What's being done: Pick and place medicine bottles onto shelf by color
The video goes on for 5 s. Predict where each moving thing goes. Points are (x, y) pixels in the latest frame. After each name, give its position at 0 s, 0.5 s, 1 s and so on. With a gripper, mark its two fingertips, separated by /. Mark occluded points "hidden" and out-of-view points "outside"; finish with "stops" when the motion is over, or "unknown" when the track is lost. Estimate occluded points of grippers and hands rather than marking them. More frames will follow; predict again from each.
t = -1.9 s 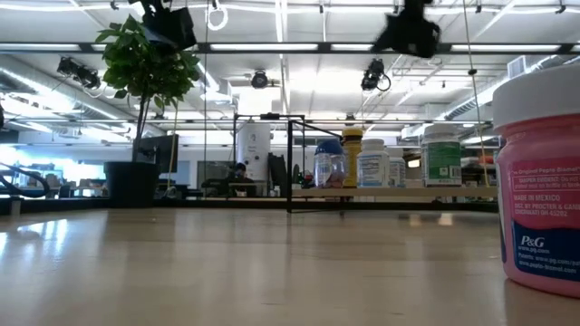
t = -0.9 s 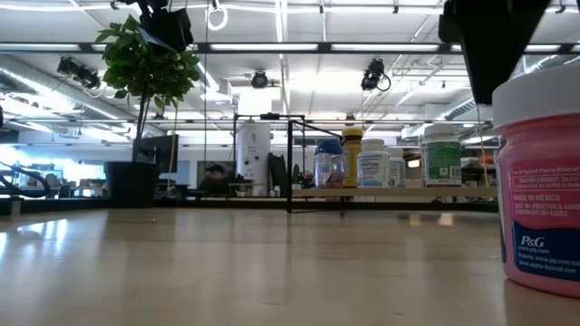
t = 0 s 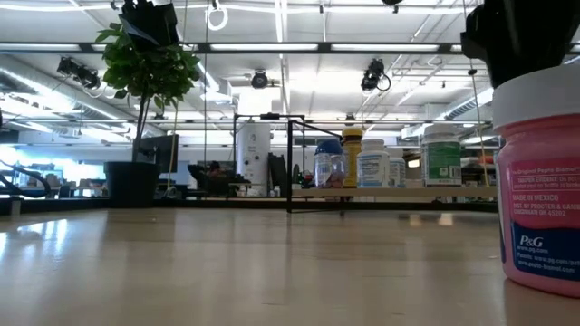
pink Pepto-Bismol bottle: (564, 181) (564, 181) (564, 181) (564, 181) (564, 181) (534, 165) (490, 141) (419, 101) (426, 116) (429, 139) (426, 146)
robot's left gripper: (165, 45)/outside (163, 44)/outside (164, 42)/outside (157, 37)/outside (157, 37)/outside (157, 37)/outside (163, 40)/outside (189, 55)/(176, 24) (210, 73)/(203, 52) (218, 78)/(217, 59) (230, 81)/(234, 64)
robot's right gripper: (540, 55)/(521, 127) (532, 60)/(519, 125) (577, 22)/(523, 112) outside/(515, 143) outside/(521, 141) (551, 121)/(517, 141) (480, 101)/(481, 108) (396, 76)/(413, 81) (412, 96)/(432, 98) (421, 130)/(442, 131) (414, 134)/(434, 136)

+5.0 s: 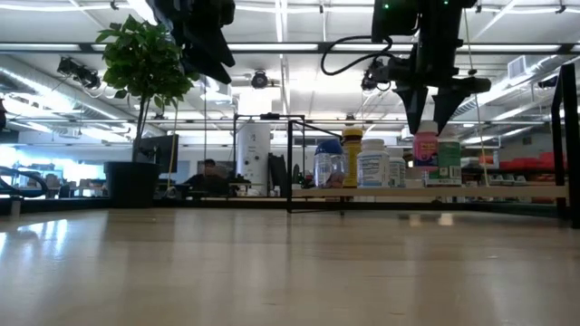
pink Pepto-Bismol bottle: (426, 146) (423, 144) (423, 144) (430, 162) stops
robot's left gripper: (230, 81)/(234, 64) (230, 82)/(234, 66) (230, 82)/(234, 66) (230, 82)/(234, 66) (229, 83)/(233, 67) (229, 83)/(232, 67) (227, 79)/(229, 57) (207, 28)/(203, 1) (119, 30)/outside (11, 70)/outside outside
robot's right gripper: (414, 134)/(434, 136) (412, 131)/(433, 133) (412, 131)/(434, 133) (418, 149)/(441, 151) (417, 149)/(441, 151) (414, 148)/(445, 151) (416, 118)/(449, 125) (409, 65)/(444, 84) (394, 19)/(418, 53) outside/(428, 33) outside/(426, 31)

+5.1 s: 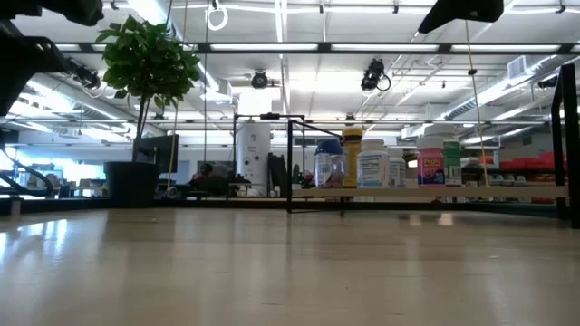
white medicine bottle with black text: hidden hidden hidden (76, 127) (187, 106) (270, 125) (288, 152) (290, 166) (292, 180) stops
robot's left gripper: outside outside outside (39, 123)/(10, 98) (193, 90)/(185, 66) (272, 99)/(269, 81) (282, 159)/(281, 148) (289, 163)/(291, 150) (270, 116)/(265, 91) (248, 85)/(245, 59) (183, 83)/(180, 51)
robot's right gripper: outside/(423, 32) outside/(420, 33) outside/(421, 33) outside/(421, 33) outside/(438, 31) outside/(548, 16) outside/(574, 7) outside/(557, 13) outside/(498, 20) outside/(436, 23) (316, 23)/(322, 61)

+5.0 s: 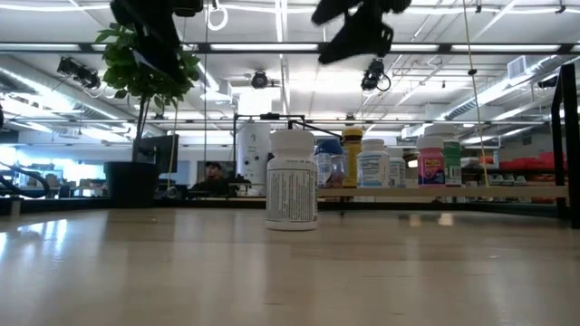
white medicine bottle with black text: (292, 180) (292, 180) (292, 180) (292, 180) (292, 180) (292, 180) (291, 180) (288, 180) (307, 163) (341, 134) (404, 108)
robot's left gripper: (183, 83)/(180, 51) (178, 65)/(175, 29) (179, 65)/(176, 29) (179, 65)/(176, 28) (197, 50)/(195, 9) (203, 45)/(201, 2) (203, 45)/(202, 2) (208, 39)/outside stops
robot's right gripper: (316, 23)/(322, 61) (290, 90)/(295, 114) (283, 128)/(290, 143) (289, 133)/(293, 145) (290, 135)/(293, 146) (286, 136)/(291, 148) (283, 151)/(288, 162) (277, 153)/(286, 165) (276, 153)/(285, 163) (306, 117)/(320, 130) (382, 91)/(399, 99)

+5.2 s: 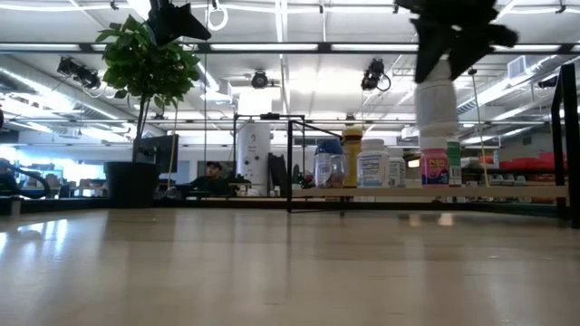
white medicine bottle with black text: (436, 99) (485, 99) (504, 122) (503, 126) (501, 130) (501, 142) (499, 150) (498, 157) stops
robot's left gripper: (209, 38)/outside (209, 38)/outside (210, 37)/outside (210, 37)/outside (216, 31)/outside (217, 29)/outside (223, 21)/outside stops
robot's right gripper: (416, 84)/(436, 90) (468, 90)/(495, 91) (486, 110)/(515, 112) (494, 102)/(509, 101) (489, 116)/(501, 117) (487, 128)/(496, 129) (489, 142)/(502, 142) (485, 144)/(498, 144) (485, 140)/(501, 140) (491, 114)/(508, 117) (474, 56)/(488, 73)

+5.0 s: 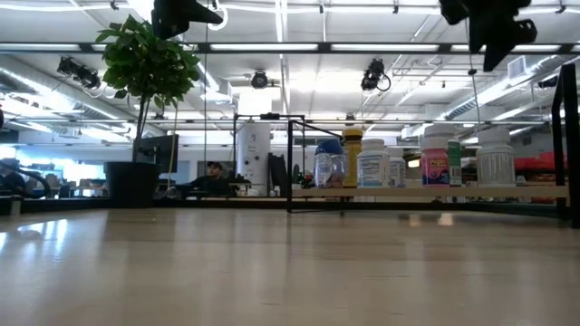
amber pill bottle: hidden hidden hidden hidden hidden hidden hidden hidden (532, 74) (479, 104) (493, 114)
robot's left gripper: (221, 22)/outside (222, 22)/outside (223, 20)/outside (222, 18)/outside (220, 9)/outside outside outside outside outside outside outside
robot's right gripper: (474, 56)/(488, 73) outside outside outside outside outside outside outside (543, 63)/(547, 77) (481, 101)/(480, 103) (499, 111)/(494, 112)

